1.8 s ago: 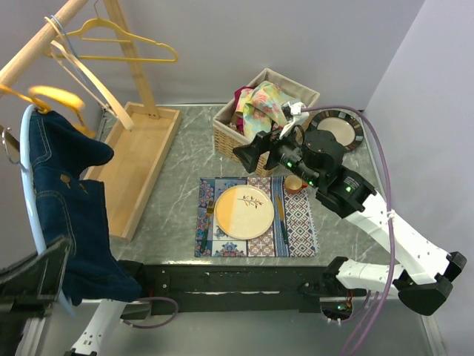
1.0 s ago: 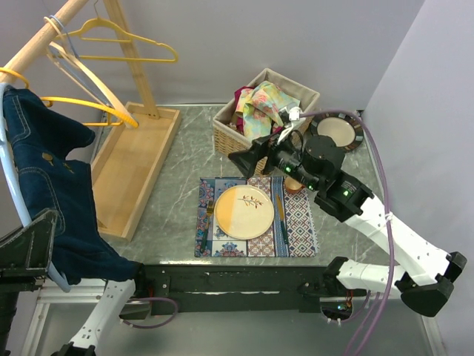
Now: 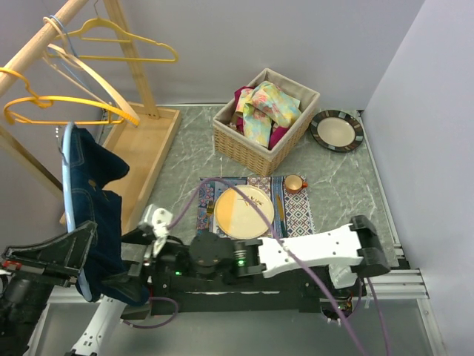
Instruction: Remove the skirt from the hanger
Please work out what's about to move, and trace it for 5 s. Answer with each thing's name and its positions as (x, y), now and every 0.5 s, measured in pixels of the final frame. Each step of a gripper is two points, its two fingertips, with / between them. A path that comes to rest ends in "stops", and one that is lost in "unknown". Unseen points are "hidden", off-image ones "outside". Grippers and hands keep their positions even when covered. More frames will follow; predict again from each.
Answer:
dark blue denim skirt: (98, 215) (112, 217) (144, 195) (167, 163) (184, 155) (191, 137) (186, 126) (185, 119) (198, 124) (186, 108) (243, 88)
light blue hanger with wavy bar: (74, 208) (87, 208) (99, 192) (108, 170) (120, 159) (129, 142) (126, 132) (125, 125) (133, 125) (137, 121) (142, 141)
orange plastic hanger: (65, 108) (65, 108) (67, 106) (56, 106) stops
beige plastic hanger: (87, 77) (87, 77) (93, 76) (92, 67) stops
robot's left gripper: (92, 220)/(93, 220) (102, 222)/(103, 222) (104, 226)/(105, 226) (108, 209)/(109, 209) (121, 202)/(122, 202) (124, 191)/(125, 191) (123, 184)/(124, 184) (121, 180)/(123, 179) (125, 181)/(127, 181) (129, 175)/(131, 175) (129, 178)/(131, 178)
robot's right gripper: (101, 279)/(118, 240) (103, 256)/(104, 255) (175, 201)/(175, 201) (214, 172)/(214, 172) (223, 176)/(223, 176) (225, 143)/(225, 143) (227, 133)/(227, 132) (232, 126)/(232, 126) (213, 143)/(213, 143) (197, 99)/(197, 99) (300, 1)/(300, 1)

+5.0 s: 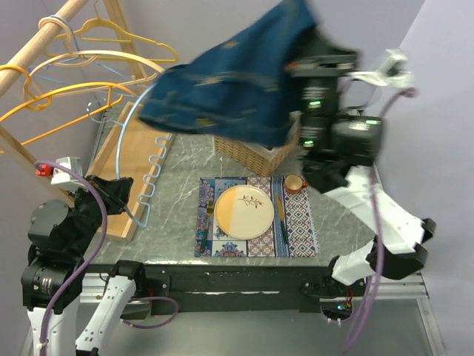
dark blue denim skirt: (241, 88) (280, 90) (278, 93) (261, 96) (245, 99) (250, 101) (257, 103) (258, 108) (258, 113) stops
light blue hanger with wavy bar: (142, 141) (146, 139) (133, 128) (115, 115) (97, 101) (99, 98) (105, 97) (109, 96) (113, 95) (123, 104) (133, 118)
robot's left gripper: (129, 178)/(131, 177) (130, 177)/(132, 177) (99, 168)/(101, 168) (89, 160)/(92, 161) (92, 161)/(94, 161) (94, 158)/(96, 158) (98, 155)/(101, 155) (103, 153)/(105, 153) (105, 153)/(107, 153) (108, 154)/(110, 154) (118, 164)/(120, 164)
robot's right gripper: (298, 2)/(298, 2) (333, 8)/(333, 8) (313, 5)/(313, 5) (280, 12)/(280, 12) (258, 76)/(258, 76) (294, 102)/(297, 103) (287, 102)/(306, 105) (267, 66)/(279, 68) (264, 110)/(274, 113) (265, 99)/(286, 102) (200, 117)/(210, 112)

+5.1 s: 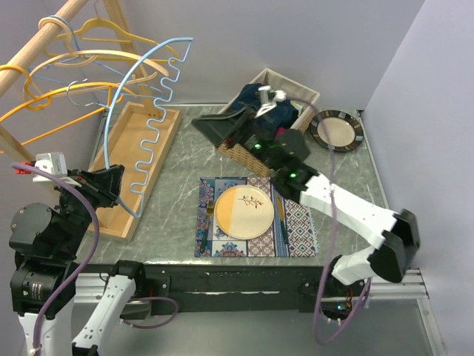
light blue hanger with wavy bar: (135, 120) (144, 125) (146, 128) (145, 131) (142, 132) (123, 121) (71, 120) (82, 124) (92, 137) (85, 122) (79, 108)
orange plastic hanger: (53, 108) (53, 108) (53, 108) (53, 108) (53, 108) (53, 108) (53, 108) (53, 108) (53, 108) (45, 101) (39, 95)
robot's left gripper: (120, 165)/(122, 164) (126, 168)/(128, 168) (137, 179)/(154, 185) (150, 188)/(160, 198) (156, 188)/(159, 195) (160, 194)/(160, 194) (129, 203)/(130, 204) (127, 180)/(127, 181) (129, 173)/(130, 173) (117, 151)/(118, 151) (117, 128)/(117, 128)
robot's right gripper: (192, 120)/(200, 117) (151, 143)/(152, 141) (146, 144)/(146, 144) (149, 140)/(149, 141) (150, 142)/(150, 142) (158, 140)/(149, 146) (190, 143)/(174, 149) (202, 149)/(190, 146) (202, 150)/(191, 145) (208, 155)/(199, 145) (207, 156)/(199, 145)

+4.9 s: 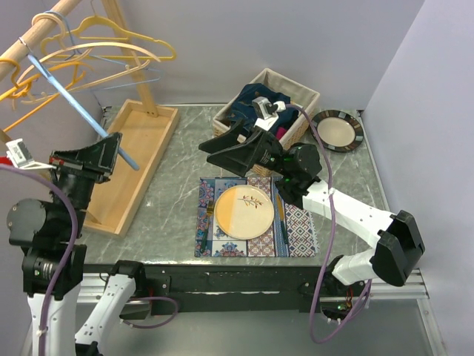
light blue hanger with wavy bar: (78, 108) (81, 110) (67, 126) (74, 113) (61, 113) (45, 155) (46, 172) (65, 154) (52, 144) (46, 135) (44, 130)
orange plastic hanger: (39, 95) (41, 96) (50, 100) (50, 100) (50, 100) (50, 102) (50, 100) (51, 99) (52, 100) (53, 103) (56, 106)
robot's left gripper: (116, 131)/(116, 131) (118, 132)/(118, 132) (105, 153)/(105, 153) (117, 151)/(118, 151) (109, 153)/(109, 153) (94, 191)/(94, 191) (83, 202)/(83, 202) (102, 167)/(102, 166) (87, 145)/(87, 145) (79, 132)/(79, 131) (74, 127)/(74, 127)
robot's right gripper: (208, 156)/(200, 145) (206, 157)/(200, 145) (204, 160)/(199, 148) (213, 161)/(208, 145) (213, 162)/(211, 146) (211, 161)/(211, 147) (208, 161)/(210, 147) (205, 162)/(209, 148) (204, 164)/(209, 150) (201, 162)/(206, 148) (194, 162)/(201, 147)

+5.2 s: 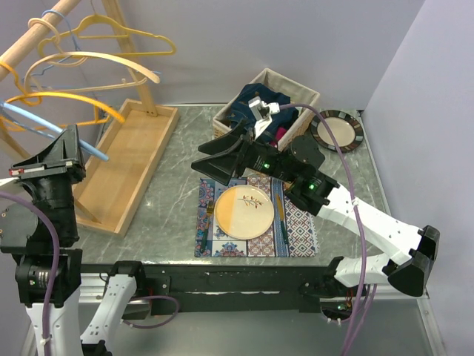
light blue hanger with wavy bar: (43, 129) (43, 134) (43, 139) (41, 142) (40, 144) (39, 147) (47, 145) (69, 128) (73, 114) (83, 106) (130, 163)
orange plastic hanger: (58, 108) (60, 105) (62, 102) (66, 110) (70, 115) (72, 122) (72, 134) (87, 150) stops
beige plastic hanger: (86, 69) (87, 69) (89, 68) (91, 75) (91, 75) (91, 75) (90, 78) (86, 84) (93, 74) (97, 66) (93, 73)
robot's left gripper: (73, 125)/(72, 124) (71, 126)/(70, 124) (97, 145)/(99, 128) (109, 166)/(128, 156) (99, 166)/(122, 156) (86, 162)/(109, 148) (95, 169)/(119, 162) (110, 168)/(139, 170) (107, 163)/(136, 164) (110, 143)/(140, 143) (97, 147)/(128, 143)
robot's right gripper: (191, 163)/(198, 147) (190, 165)/(197, 150) (191, 166)/(199, 149) (211, 162)/(228, 152) (232, 151)/(254, 146) (231, 154)/(253, 149) (229, 158)/(251, 153) (222, 164)/(243, 157) (217, 167)/(238, 159) (212, 168)/(233, 159) (209, 169)/(231, 159)

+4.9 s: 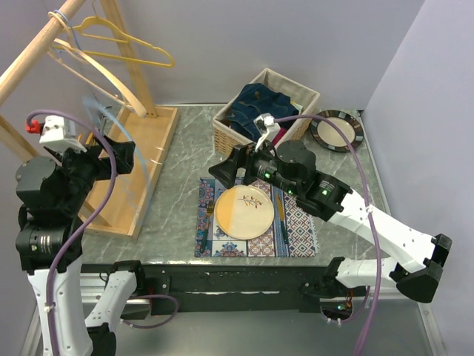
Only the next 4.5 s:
light blue hanger with wavy bar: (127, 159) (154, 187) (163, 185) (164, 186) (164, 182) (162, 144) (177, 141) (180, 146) (180, 153) (178, 153)
robot's left gripper: (101, 146)/(132, 143) (90, 148)/(122, 144) (101, 170)/(131, 168) (105, 170)/(134, 169) (105, 165)/(134, 164) (106, 155)/(135, 152) (110, 148)/(137, 143) (131, 143)/(153, 141) (148, 145)/(167, 145) (160, 146)/(170, 139)
robot's right gripper: (210, 169)/(231, 160) (210, 168)/(231, 158) (190, 190)/(199, 186) (192, 191)/(200, 186) (194, 191)/(194, 191) (199, 148)/(199, 147) (219, 144)/(220, 143) (223, 151)/(224, 150) (224, 155)/(225, 154) (218, 156)/(219, 155)

